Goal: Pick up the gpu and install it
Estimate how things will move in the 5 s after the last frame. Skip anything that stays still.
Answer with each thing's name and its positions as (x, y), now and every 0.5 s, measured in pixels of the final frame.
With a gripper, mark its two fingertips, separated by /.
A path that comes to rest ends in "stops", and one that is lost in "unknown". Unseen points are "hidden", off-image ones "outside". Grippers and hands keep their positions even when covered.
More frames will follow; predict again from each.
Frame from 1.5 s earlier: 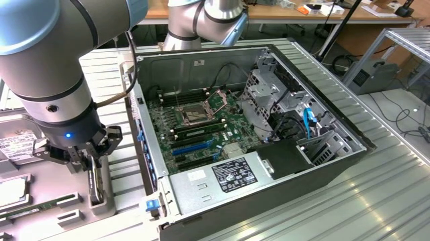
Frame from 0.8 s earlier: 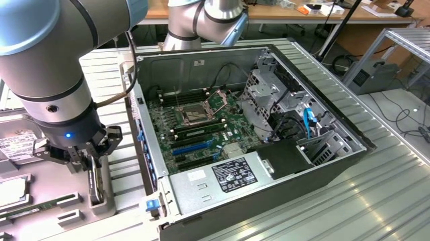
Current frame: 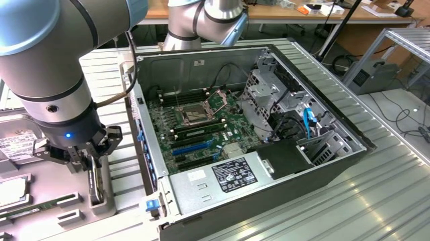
graphics card: (95, 173) (95, 172) (94, 171) (93, 169) (92, 168) (90, 166) (90, 163) (88, 160) (86, 158) (85, 155) (83, 152)
gripper: (99, 163)/(89, 165) (98, 162)/(89, 164) (97, 160)/(88, 162) (97, 158)/(87, 160) (96, 157)/(86, 159) (95, 154)/(85, 157) (94, 152)/(84, 154) (93, 149)/(83, 152) (92, 146)/(81, 148) (90, 143)/(79, 145) (89, 139)/(78, 142)

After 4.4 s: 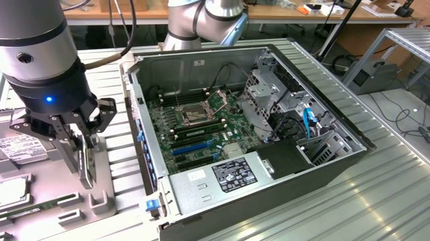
graphics card: (85, 156) (83, 153) (82, 150) (80, 147) (79, 143) (77, 139) (75, 134) (71, 128) (69, 124) (67, 120) (65, 115)
gripper: (91, 144)/(80, 146) (89, 140)/(78, 143) (88, 136)/(76, 139) (86, 131)/(74, 134) (84, 128)/(72, 130) (82, 123)/(69, 125) (79, 117)/(66, 119) (77, 110)/(63, 112) (74, 104)/(60, 106) (72, 100)/(58, 102) (70, 94)/(56, 96)

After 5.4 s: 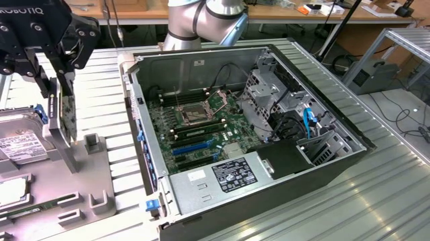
graphics card: (63, 112) (60, 106) (57, 100) (54, 94) (50, 85) (45, 75) (41, 66) (36, 58) (34, 53) (29, 44) (24, 32)
gripper: (69, 90)/(54, 92) (67, 85)/(52, 87) (64, 79)/(49, 80) (62, 72)/(45, 74) (58, 62)/(41, 64) (54, 53)/(36, 54) (49, 41)/(30, 42) (45, 32)/(26, 33) (42, 25)/(22, 26) (38, 15)/(17, 16) (35, 7)/(13, 7)

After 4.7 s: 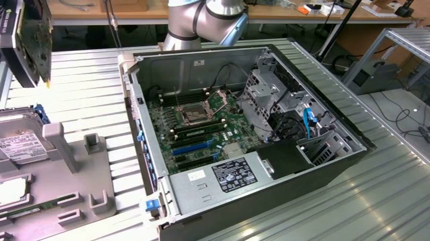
graphics card: (28, 40) (21, 27) (15, 16) (11, 8) (8, 4) (5, 2) hidden hidden hidden hidden hidden
gripper: (37, 12)/(16, 12) (33, 3)/(12, 3) outside outside outside outside outside outside outside outside outside

